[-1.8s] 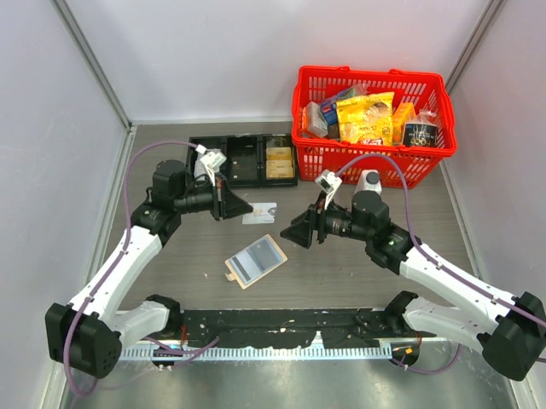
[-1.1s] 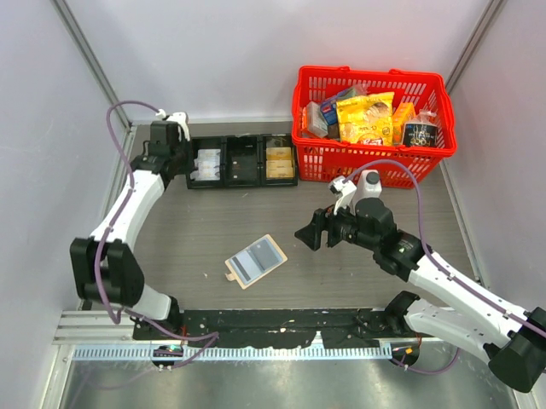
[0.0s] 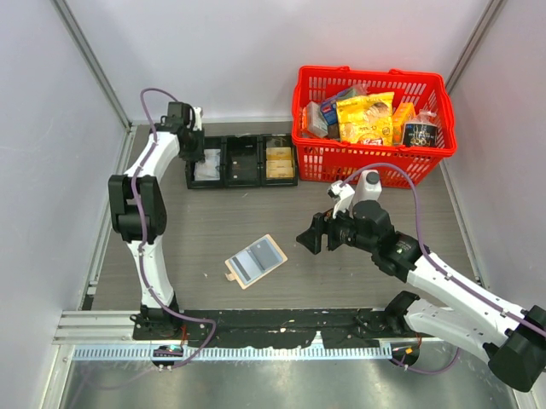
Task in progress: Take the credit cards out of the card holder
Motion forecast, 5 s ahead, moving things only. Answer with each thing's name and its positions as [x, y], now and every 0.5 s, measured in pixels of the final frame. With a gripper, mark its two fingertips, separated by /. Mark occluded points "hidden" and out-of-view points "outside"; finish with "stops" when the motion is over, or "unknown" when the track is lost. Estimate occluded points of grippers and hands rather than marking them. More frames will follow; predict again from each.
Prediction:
beige card holder: [256, 261] [256, 261] [256, 261] [256, 261] [256, 261] [257, 261] [263, 261] [272, 260] stops
black credit card: [265, 254] [265, 254] [265, 254] [265, 254] [265, 254] [265, 254] hidden hidden hidden [285, 252] [285, 251]
robot's left gripper: [200, 160]/[205, 160] [204, 144]/[215, 144] [207, 215]/[232, 211] [216, 263]/[236, 258] [226, 268]/[240, 264] [230, 269]/[242, 265] [237, 266]/[248, 263] [248, 263]/[257, 259] [228, 265]/[240, 257] [253, 255]/[267, 248] [266, 262]/[278, 256]
robot's right gripper: [298, 238]/[314, 228] [296, 235]/[314, 227] [281, 246]/[297, 239] [270, 257]/[285, 251] [271, 260]/[283, 255] [270, 258]/[280, 255] [273, 260]/[280, 257] [266, 262]/[269, 260] [252, 273]/[262, 267] [288, 237]/[302, 235] [291, 255]/[303, 254]

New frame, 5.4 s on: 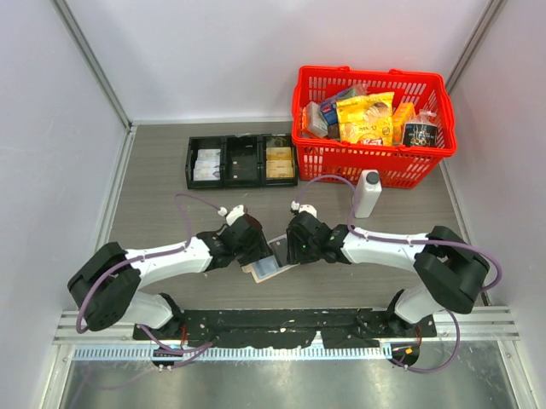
black credit card: [282, 251] [283, 251] [283, 251] [283, 251] [282, 251] [281, 252] [279, 252] [278, 253] [274, 255] [270, 257] [269, 257]
robot's left gripper: [258, 257]/[271, 252] [262, 253]/[273, 248] [267, 253]/[276, 249] [271, 254]/[279, 250] [276, 253]/[282, 249] [278, 253]/[278, 253] [276, 254]/[276, 254] [275, 254]/[275, 254] [269, 257]/[269, 257] [264, 259]/[264, 259] [263, 259]/[263, 259]
robot's right gripper: [288, 259]/[298, 257] [288, 247]/[295, 246] [290, 250]/[295, 250] [288, 254]/[293, 254] [288, 254]/[292, 254] [288, 253]/[293, 253] [287, 253]/[291, 253] [288, 252]/[289, 252] [289, 252]/[289, 252] [289, 251]/[293, 251] [276, 256]/[280, 255]

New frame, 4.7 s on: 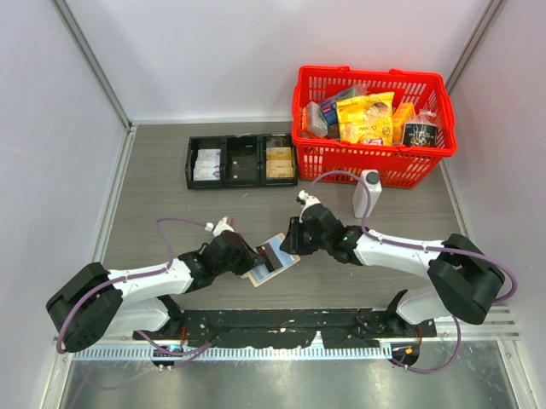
black credit card: [269, 257] [269, 257] [267, 257] [259, 255] [253, 243] [258, 229] [267, 227] [275, 229] [277, 238] stops
robot's left gripper: [263, 259]/[263, 259] [263, 259]/[264, 258] [264, 260]/[266, 259] [256, 258]/[256, 258] [248, 245]/[248, 245] [257, 232]/[257, 232] [262, 228]/[262, 228] [240, 227]/[253, 225] [253, 234]/[266, 242] [264, 236]/[268, 243] [265, 238]/[265, 238]
robot's right gripper: [281, 248]/[286, 248] [276, 258]/[279, 257] [275, 258]/[278, 258] [276, 258]/[278, 258] [273, 244]/[287, 244] [270, 236]/[279, 237] [270, 233]/[270, 233] [283, 235]/[283, 235] [284, 247]/[284, 247] stops

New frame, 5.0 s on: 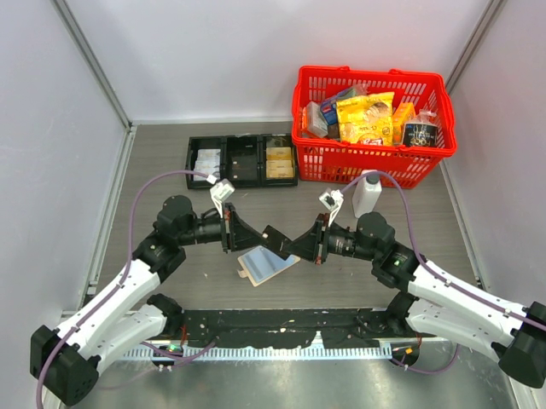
beige card holder: [269, 260] [269, 260] [269, 260] [269, 260] [269, 260] [269, 260] [268, 260] [267, 260] [267, 260] [262, 263] [259, 266]
black credit card: [276, 242] [260, 205] [238, 162] [242, 169] stops
robot's left gripper: [265, 239]/[265, 239] [245, 196]/[245, 196] [235, 161]/[235, 161] [242, 160]/[245, 159] [225, 159]/[237, 153] [225, 213]/[242, 208] [236, 267]/[242, 265] [239, 273]/[239, 273] stops
robot's right gripper: [284, 247]/[284, 247] [293, 236]/[310, 231] [302, 233]/[322, 229] [304, 234]/[324, 229] [306, 236]/[327, 232] [291, 249]/[314, 243] [268, 265]/[289, 254] [257, 270]/[276, 259] [253, 274]/[272, 262] [256, 270]/[273, 260] [259, 266]/[279, 255]

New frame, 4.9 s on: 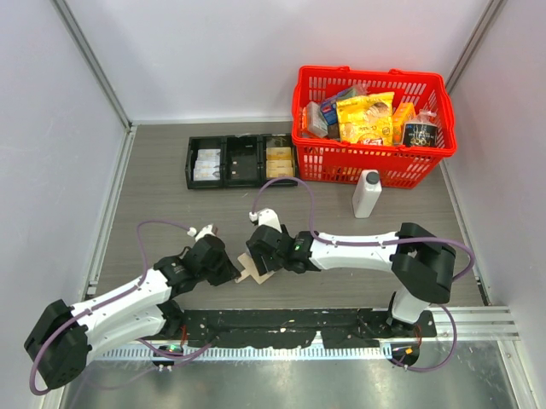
robot's right gripper: [260, 264]/[280, 254] [255, 268]/[277, 257] [252, 269]/[273, 256] [259, 262]/[279, 250] [273, 244]/[294, 235] [254, 258]/[277, 244] [249, 271]/[271, 256] [248, 271]/[269, 256] [254, 264]/[276, 250] [262, 253]/[284, 240] [283, 247]/[304, 239]

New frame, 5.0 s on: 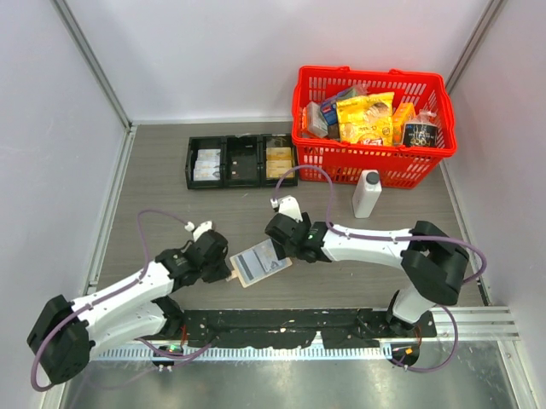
white credit card: [270, 257] [270, 256] [270, 256] [269, 256] [268, 256] [268, 256] [266, 256] [265, 255] [264, 254] [263, 253] [259, 250]
robot's left gripper: [229, 272]/[229, 272] [223, 245]/[234, 242] [239, 249]/[249, 245] [253, 254]/[262, 250] [254, 255]/[262, 251] [254, 256]/[262, 251] [254, 258]/[262, 254] [257, 258]/[264, 254] [259, 252]/[263, 249] [263, 253]/[264, 252] [258, 250]/[258, 250]
robot's right gripper: [282, 247]/[303, 239] [280, 247]/[289, 245] [276, 244]/[278, 244] [281, 250]/[282, 250] [280, 247]/[281, 247] [274, 252]/[275, 252] stops

